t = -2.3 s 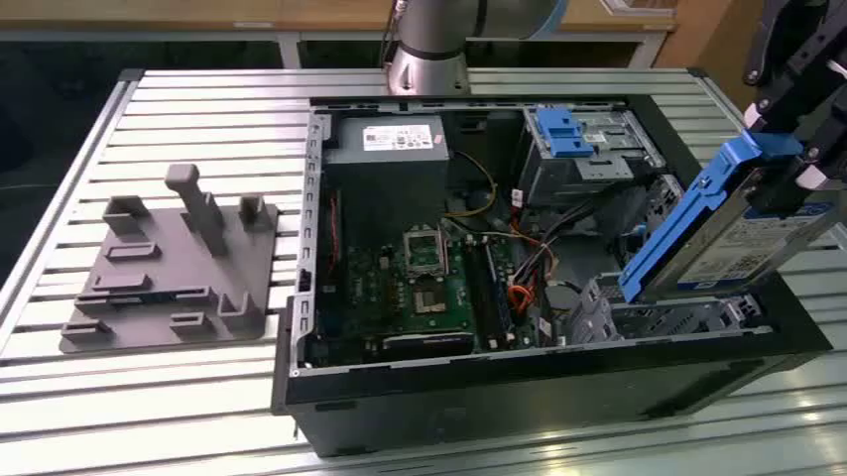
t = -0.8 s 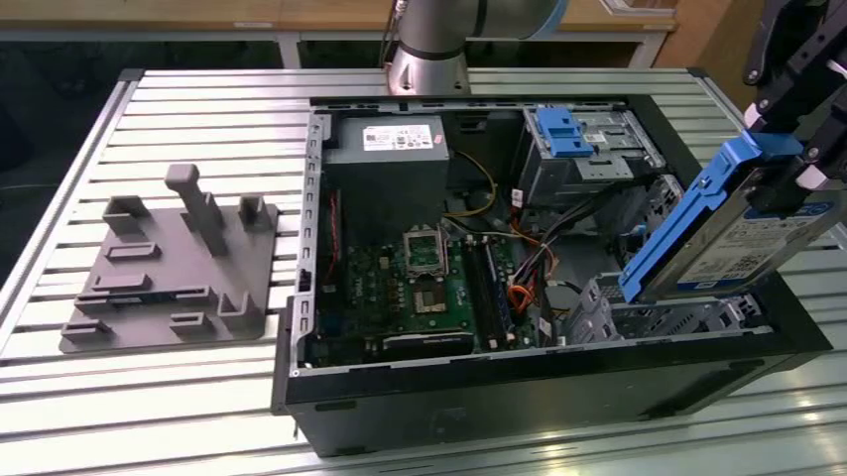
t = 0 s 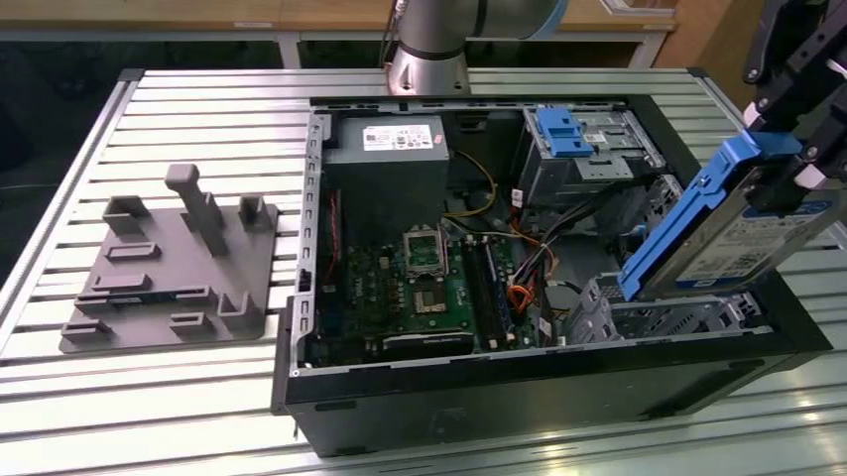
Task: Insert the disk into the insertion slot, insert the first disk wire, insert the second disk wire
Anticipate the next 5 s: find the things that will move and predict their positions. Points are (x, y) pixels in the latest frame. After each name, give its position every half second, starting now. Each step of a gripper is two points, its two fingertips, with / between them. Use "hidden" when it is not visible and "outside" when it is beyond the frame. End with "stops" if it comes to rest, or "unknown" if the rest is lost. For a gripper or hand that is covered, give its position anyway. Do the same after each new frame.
hard disk in blue caddy: (741, 218) (738, 214) (737, 210) (736, 209) (736, 209) (736, 209) (739, 208) (740, 208) (741, 208) (737, 205) (734, 202)

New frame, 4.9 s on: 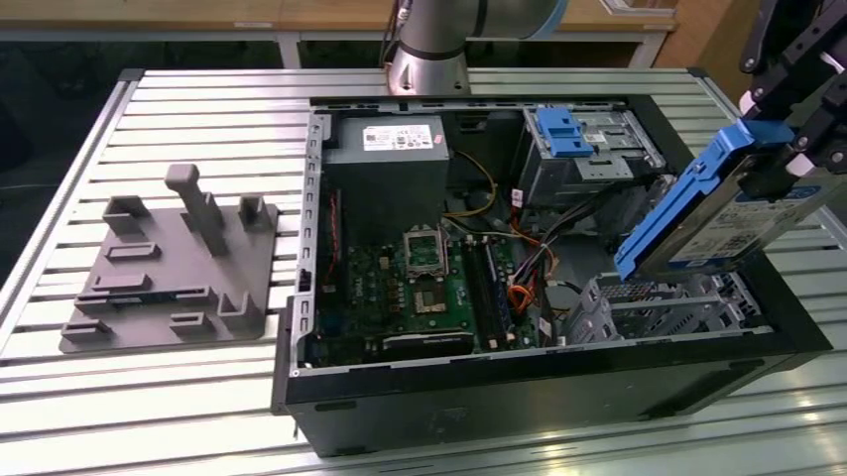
gripper: (731, 152)/(754, 184) (729, 153)/(752, 184) (728, 155)/(751, 186) (726, 157)/(749, 188) (724, 159)/(747, 190) (724, 161)/(746, 192) (724, 163)/(746, 194) (723, 165)/(744, 195) (720, 165)/(741, 195) stops

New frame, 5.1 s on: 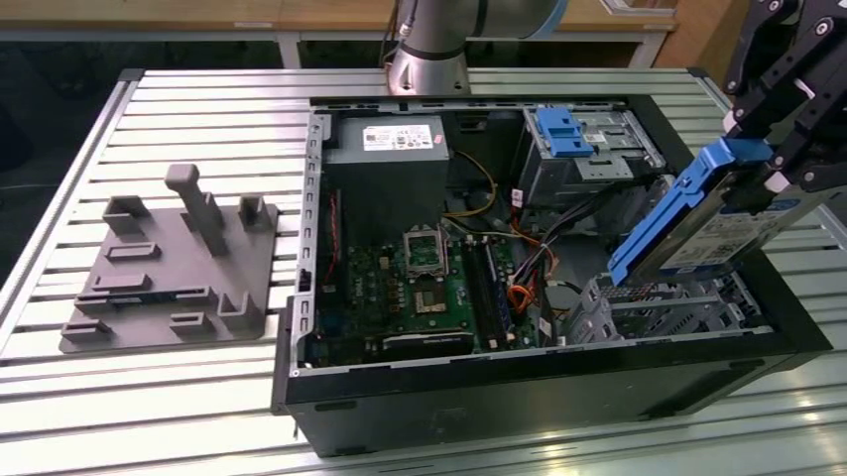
gripper: (716, 168)/(737, 198) (715, 170)/(736, 200) (714, 172)/(735, 202) (713, 173)/(733, 203) (712, 174)/(733, 204) (711, 176)/(731, 206) (710, 177)/(730, 207) stops

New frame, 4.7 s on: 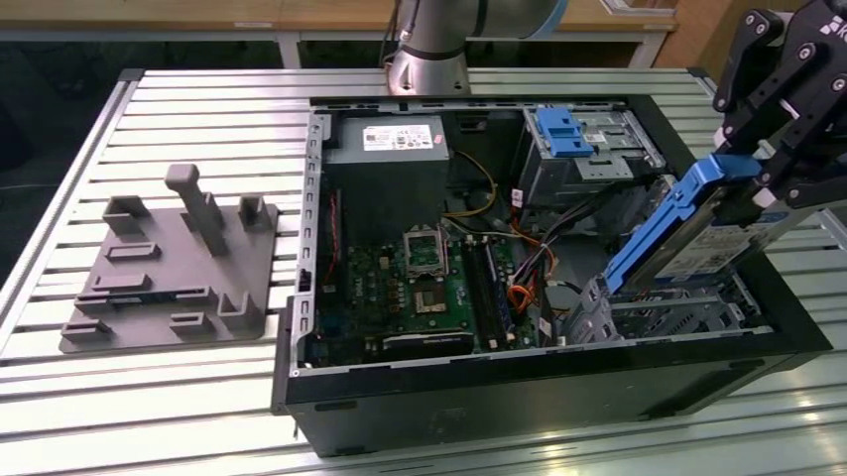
hard disk in blue caddy: (716, 222) (715, 224) (714, 226) (713, 227) (712, 229) (710, 231) (709, 234) (706, 236) (704, 239) (702, 241) (699, 245)
gripper: (707, 181)/(727, 211) (706, 183)/(726, 213) (705, 185)/(725, 214) (704, 187)/(724, 217) (703, 189)/(722, 219) (701, 192)/(720, 221) (699, 194)/(718, 224) (697, 197)/(716, 227) (695, 201)/(714, 230) (692, 205)/(710, 234) (689, 209)/(707, 238)

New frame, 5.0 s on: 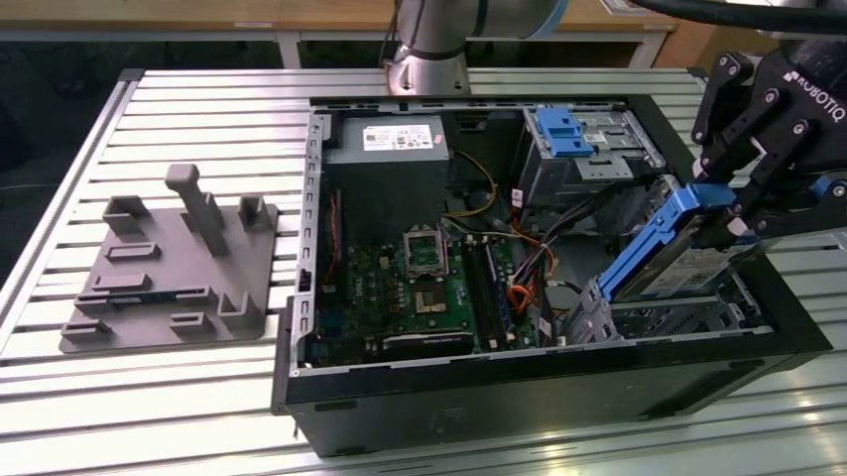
hard disk in blue caddy: (699, 245) (695, 248) (690, 254) (679, 264) (648, 297) (632, 312) stops
gripper: (689, 209)/(707, 238) (685, 213)/(703, 242) (682, 218)/(699, 247) (676, 225)/(693, 254) (671, 228)/(690, 261) (668, 220)/(696, 269) (667, 216)/(699, 271) stops

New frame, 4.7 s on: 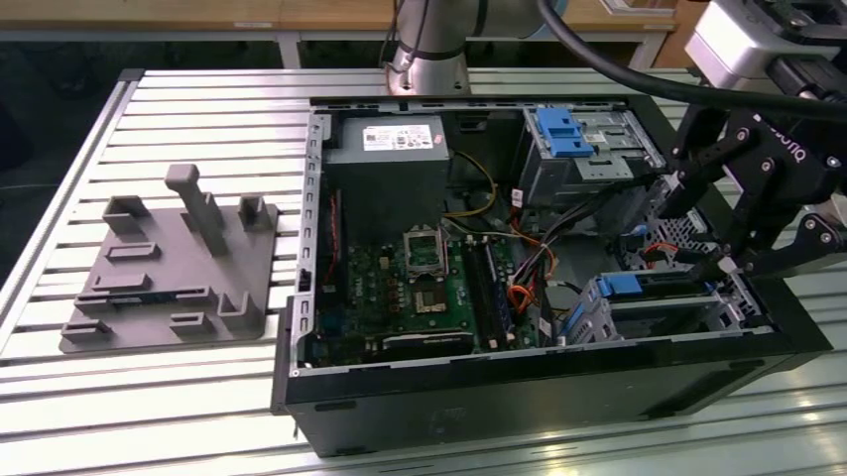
gripper: (668, 217)/(699, 273) (673, 217)/(705, 272) (686, 217)/(718, 272) (689, 217)/(719, 272) (690, 216)/(717, 269) (696, 215)/(722, 266) (701, 216)/(727, 266) (701, 221)/(722, 259) (701, 224)/(717, 253) (697, 228)/(712, 256) (693, 226)/(707, 254)

